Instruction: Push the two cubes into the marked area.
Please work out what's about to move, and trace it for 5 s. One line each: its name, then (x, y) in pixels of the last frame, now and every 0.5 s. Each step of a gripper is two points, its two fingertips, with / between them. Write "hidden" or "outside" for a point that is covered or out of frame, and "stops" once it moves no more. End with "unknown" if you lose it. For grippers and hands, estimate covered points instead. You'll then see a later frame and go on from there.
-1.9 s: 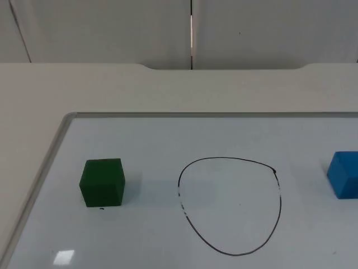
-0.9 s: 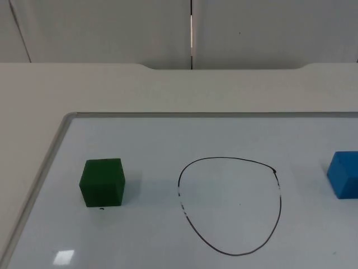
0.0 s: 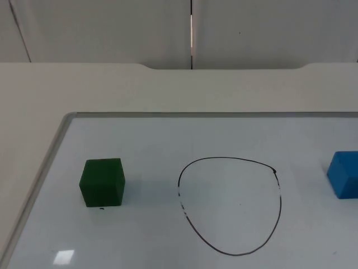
green cube: (102, 183) (102, 183) (102, 183) (102, 183) (102, 183) (102, 183) (102, 183) (102, 183) (102, 183) (111, 184) (127, 186)
robot's left gripper: outside outside outside (4, 176)/(4, 176) (30, 175)/(30, 175) (37, 175)/(37, 175) (62, 170)/(62, 170) (72, 187)/(72, 187) (81, 191)/(81, 191) (92, 193)/(92, 193) (108, 198)/(108, 198)

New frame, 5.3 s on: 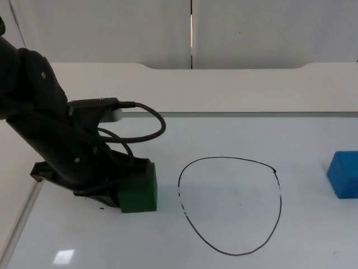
green cube: (137, 188) (145, 189) (155, 189) (164, 188) (172, 189) (187, 189) (201, 188) (208, 189) (215, 189) stops
robot's left gripper: (117, 201)/(117, 201) (124, 203)/(124, 203) (135, 203)/(135, 203) (143, 204)/(143, 204) (150, 198)/(150, 198) (166, 202)/(166, 202) (178, 196)/(178, 196) (187, 197)/(187, 197) (192, 197)/(192, 197) (176, 157)/(176, 157) (110, 87)/(110, 87)

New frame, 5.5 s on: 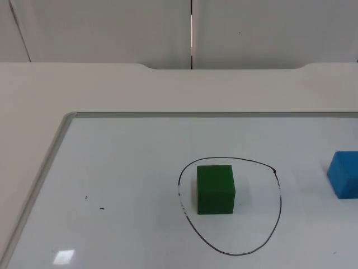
blue cube: (351, 175) (351, 175) (351, 175) (351, 175) (351, 175) (351, 175) (349, 175) (345, 174) (340, 175) (331, 176) (323, 177)
robot's right gripper: outside outside outside outside outside outside outside outside outside outside (357, 165)/(357, 165)

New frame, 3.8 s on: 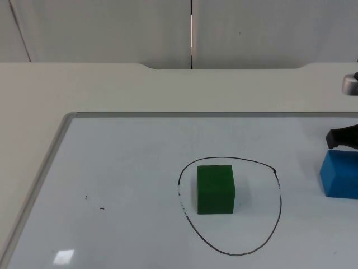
blue cube: (343, 174) (335, 175) (326, 177) (309, 177) (300, 178) (292, 178) (282, 179) (271, 179) (263, 179) (257, 179) (252, 179)
robot's right gripper: outside outside outside (343, 161)/(343, 161) (340, 160)/(340, 160) (327, 162)/(327, 162) (308, 159)/(308, 159) (307, 168)/(307, 168) (297, 162)/(297, 162) (286, 161)/(286, 161) (296, 123)/(296, 123)

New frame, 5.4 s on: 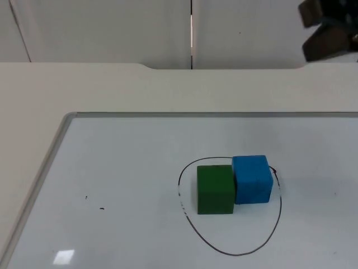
robot's right gripper: (335, 21)/(335, 21) outside outside outside outside outside outside outside stops

